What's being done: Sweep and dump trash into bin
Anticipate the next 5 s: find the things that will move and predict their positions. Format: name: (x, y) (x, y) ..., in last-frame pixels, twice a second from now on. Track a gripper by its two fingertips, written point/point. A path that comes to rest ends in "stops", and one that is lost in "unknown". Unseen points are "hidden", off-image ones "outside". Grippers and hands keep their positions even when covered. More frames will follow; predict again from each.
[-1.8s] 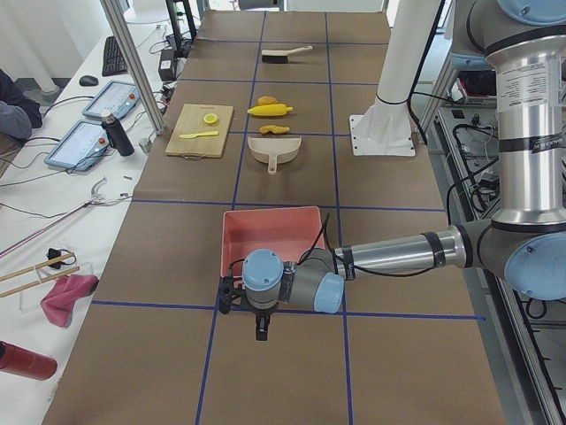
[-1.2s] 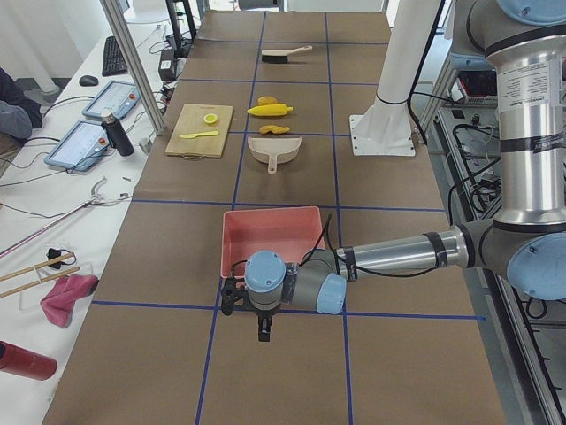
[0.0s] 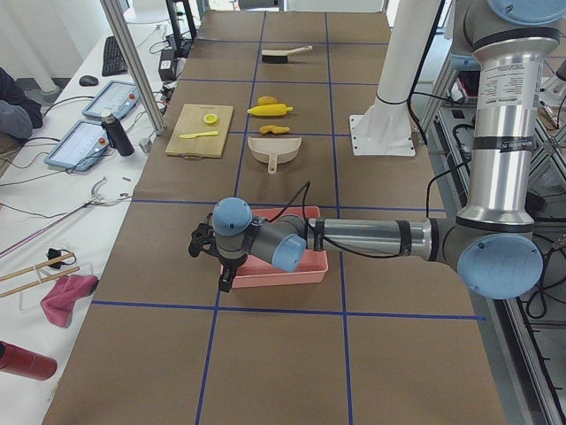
robot's left gripper: (230, 289)/(240, 261) (223, 268)/(235, 242) (229, 241)/(244, 219) (252, 200)/(271, 185) (268, 176)/(288, 165) (263, 171)/(284, 163) (259, 169)/(281, 163) (260, 167)/(281, 164) (260, 169)/(281, 167) stops
robot's right gripper: (279, 4)/outside (280, 5)/outside (280, 5)/outside (278, 3)/outside (277, 15)/(279, 9) (286, 35)/(286, 27) (296, 42)/(297, 34) (302, 51)/(303, 42) (305, 57)/(305, 48) (305, 55)/(305, 53) (296, 47)/(296, 44)

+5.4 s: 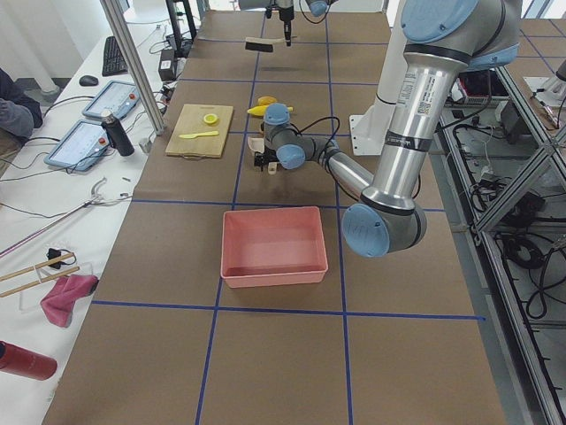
hand brush with black bristles: (265, 43) (270, 62) (274, 81) (274, 94) (273, 107) (276, 115) (279, 120) (280, 125) (282, 129) stops
yellow corn cob: (270, 110) (270, 110) (270, 110) (273, 120) (276, 130) (279, 137) (279, 141) (278, 145) (278, 150) stops
orange-brown toy potato: (267, 101) (267, 101) (267, 102) (267, 111) (266, 120) (267, 127) (267, 133) (267, 138) (266, 143) (267, 147) (267, 151)
robot's left gripper: (263, 170)/(284, 169) (263, 169)/(285, 168) (264, 169)/(285, 168) (264, 168)/(285, 167) (264, 166)/(286, 165) (264, 167)/(286, 166) (264, 168)/(286, 166) (264, 168)/(285, 167) (265, 169)/(286, 168) (269, 173)/(288, 171) (276, 176)/(287, 175)
robot's right gripper: (285, 48)/(285, 46) (290, 65)/(290, 62) (300, 78)/(299, 74) (300, 93)/(300, 88) (300, 106)/(299, 102) (304, 115)/(303, 111) (308, 121)/(307, 118) (310, 125)/(309, 122) (310, 127)/(309, 124) (309, 133)/(308, 131) (309, 134)/(308, 132)

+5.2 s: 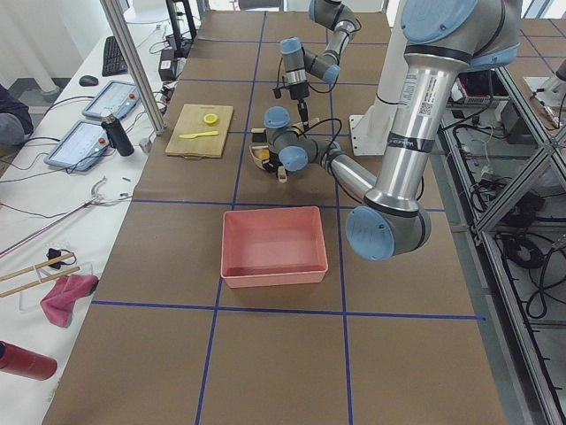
beige dustpan: (276, 158) (276, 158) (276, 158) (275, 158) (275, 158) (274, 158) (273, 157) (270, 153) (266, 146) (255, 152) (242, 162)
hand brush with black bristles: (279, 132) (269, 111) (277, 111) (287, 114) (294, 117) (295, 120) (297, 123) (290, 105) (278, 76) (273, 56) (271, 38)
yellow corn cob: (278, 154) (278, 154) (277, 154) (277, 154) (277, 154) (276, 154) (275, 153) (273, 149) (270, 143) (260, 144) (248, 148)
orange-brown toy potato: (267, 153) (267, 153) (267, 153) (266, 153) (266, 153) (264, 152) (263, 151) (261, 148) (257, 143) (247, 149) (234, 158)
robot's left gripper: (277, 176)/(286, 175) (278, 176)/(285, 175) (277, 176)/(285, 175) (276, 175)/(284, 174) (277, 175)/(284, 174) (276, 174)/(284, 173) (273, 172)/(281, 171) (273, 169)/(280, 168) (271, 164)/(279, 163) (266, 167)/(274, 165) (255, 174)/(262, 171)
robot's right gripper: (307, 129)/(306, 128) (296, 102)/(296, 101) (302, 102)/(302, 100) (314, 113)/(314, 110) (323, 116)/(323, 113) (323, 119)/(323, 117) (320, 122)/(320, 120) (317, 107)/(317, 106) (309, 68)/(309, 68) (290, 20)/(290, 21) (291, 19)/(291, 20)

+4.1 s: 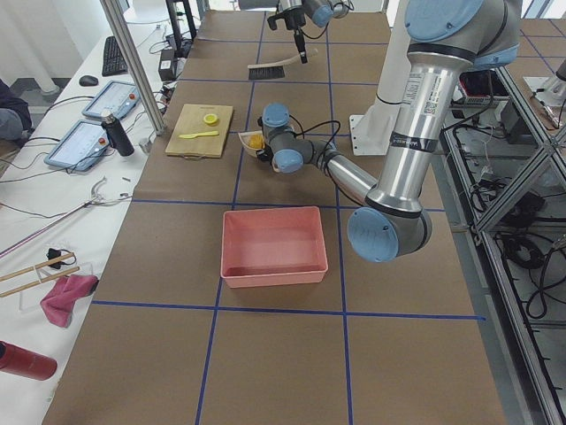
beige dustpan: (264, 144) (251, 154) (238, 164) (240, 194) (257, 242) (269, 250) (279, 252) (285, 255) (287, 256) (285, 256) (284, 238)
hand brush with black bristles: (275, 68) (273, 51) (271, 33) (274, 30) (284, 40) (287, 44) (289, 46) (289, 47) (290, 49) stops
yellow corn cob: (269, 141) (257, 145) (245, 149) (245, 176) (256, 226) (270, 233) (281, 234) (282, 237) (273, 240) (256, 244) (253, 247)
orange-brown toy potato: (256, 142) (243, 151) (230, 161) (231, 194) (246, 248) (259, 254) (268, 251) (266, 248) (256, 244) (240, 237) (237, 236)
toy ginger root: hidden hidden (252, 156) (259, 179) (271, 224) (286, 233) (298, 235) (299, 238) (294, 239) (286, 239) (284, 241)
robot's left gripper: (271, 162)/(278, 161) (264, 170)/(271, 168) (254, 181)/(262, 177) (268, 222)/(276, 216) (292, 266)/(299, 257) (300, 266)/(307, 258) (312, 266)/(320, 259) (317, 268)/(326, 262) (312, 266)/(321, 260) (311, 266)/(321, 260) (313, 255)/(325, 250)
robot's right gripper: (303, 54)/(303, 55) (287, 15)/(288, 16) (295, 22)/(294, 23) (302, 36)/(302, 35) (308, 39)/(308, 38) (314, 41)/(314, 39) (315, 42)/(315, 40) (315, 44)/(314, 41) (314, 45)/(313, 41) (314, 45)/(313, 39) (300, 35)/(300, 28)

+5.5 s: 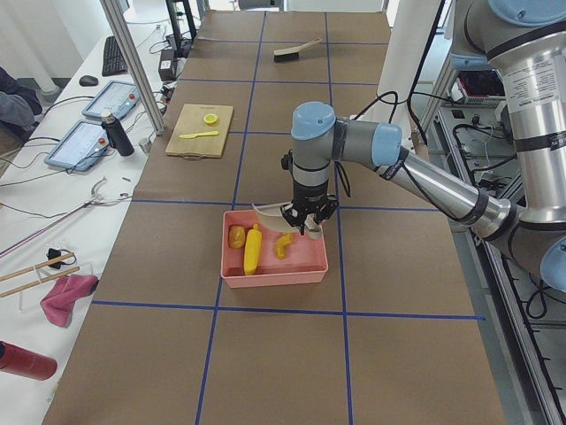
beige dustpan: (282, 218) (283, 184) (284, 165) (284, 155) (286, 150) stops
robot's left gripper: (302, 233)/(314, 231) (288, 201)/(298, 201) (280, 179)/(289, 181) (277, 170)/(285, 171) (277, 164)/(285, 164) (280, 161)/(288, 162) (276, 159)/(292, 160) (254, 158)/(277, 159) (223, 200)/(249, 196) (229, 283)/(247, 259) (253, 312)/(249, 280)

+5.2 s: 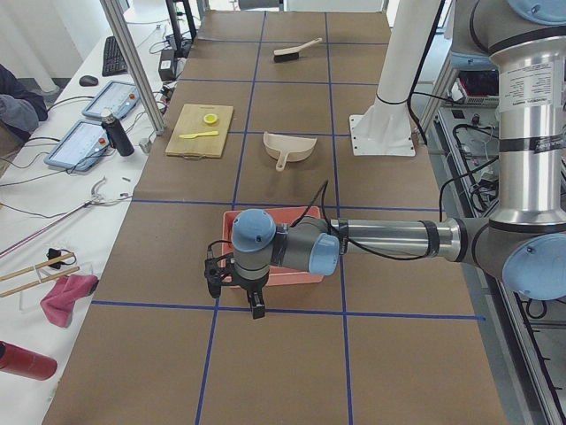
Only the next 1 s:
robot's left gripper: (255, 314)/(248, 283) (245, 321)/(239, 290) (247, 324)/(240, 292)

